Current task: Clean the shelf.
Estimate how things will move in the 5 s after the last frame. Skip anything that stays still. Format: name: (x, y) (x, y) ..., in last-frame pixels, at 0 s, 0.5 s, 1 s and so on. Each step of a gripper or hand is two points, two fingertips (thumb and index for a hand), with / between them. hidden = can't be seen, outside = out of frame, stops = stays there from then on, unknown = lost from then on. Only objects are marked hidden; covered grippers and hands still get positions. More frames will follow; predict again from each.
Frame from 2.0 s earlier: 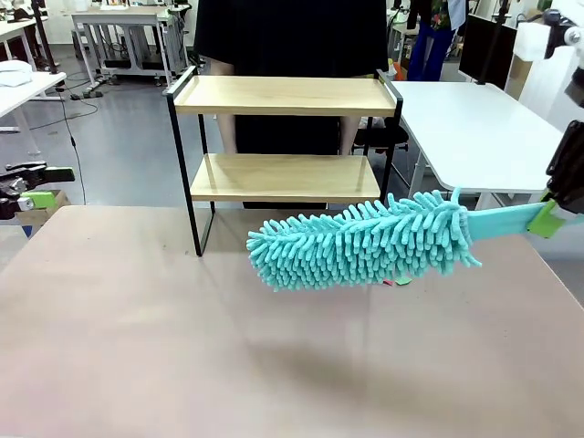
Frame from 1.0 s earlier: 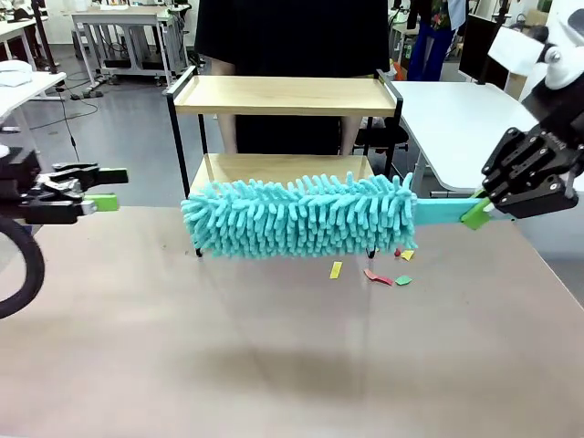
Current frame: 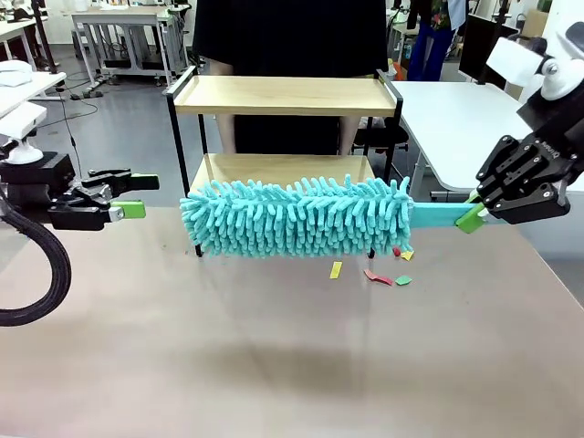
turquoise microfiber duster: (349, 216) (344, 210) (346, 212) (346, 212) (349, 212) (349, 212) (349, 214) (349, 215) (349, 216) (350, 216) (290, 127)
robot's left gripper: (144, 210)/(157, 182) (160, 222)/(177, 193) (185, 226)/(203, 197) (214, 229)/(231, 199) (244, 223)/(254, 203) (251, 219)/(256, 208) (254, 218)/(257, 213) stops
robot's right gripper: (459, 221)/(461, 226) (453, 216)/(455, 222) (454, 218)/(456, 224) (454, 218)/(457, 224) (456, 218)/(459, 224) (457, 218)/(459, 224) (457, 219)/(459, 225) (456, 212)/(463, 231) (459, 194)/(471, 224) (531, 93)/(544, 117) (571, 75)/(578, 92)

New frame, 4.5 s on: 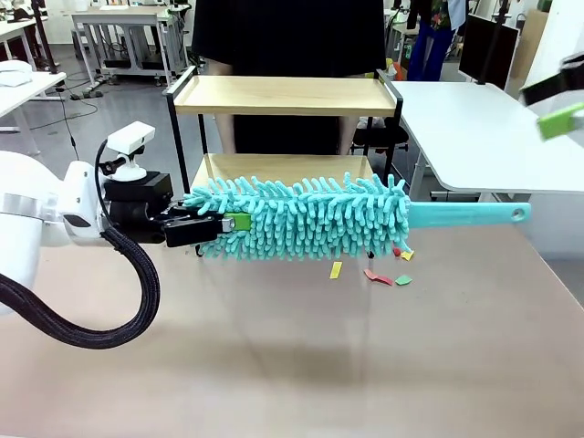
turquoise microfiber duster: (350, 216) (290, 127) (230, 38) (144, 17) (41, 41) (54, 84) (60, 109) stops
human hand on the left: outside outside outside outside outside outside outside (172, 183)/(179, 194) (94, 80)/(102, 114) (104, 78)/(116, 100) (106, 77)/(119, 97)
robot's left gripper: (254, 221)/(257, 215) (253, 218)/(255, 213) (173, 68)/(173, 64) outside outside (27, 104)/(17, 103) (43, 119)/(34, 118) (39, 117)/(30, 116) (39, 117)/(30, 116) (39, 116)/(30, 116) (45, 117)/(21, 116)
robot's right gripper: (531, 93)/(544, 117) (571, 75)/(578, 92) (566, 77)/(573, 95) stops

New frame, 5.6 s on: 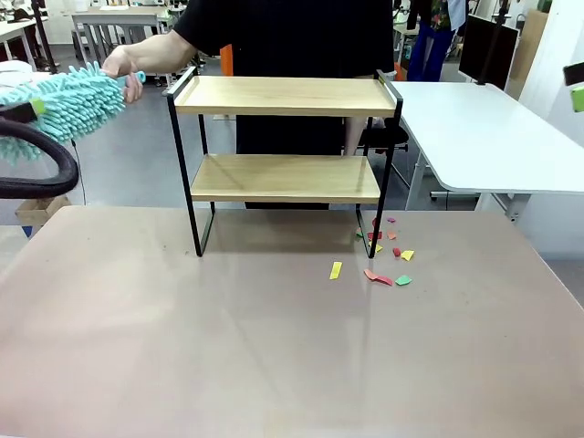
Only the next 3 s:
turquoise microfiber duster: (57, 106) (68, 109) (80, 106) (77, 102) (86, 143) hidden hidden
human hand on the left: (107, 76)/(120, 96) (111, 78)/(125, 97) (124, 77)/(137, 97) (123, 75)/(135, 95) (120, 122)/(124, 130) outside outside
robot's left gripper: (42, 105)/outside outside outside outside stops

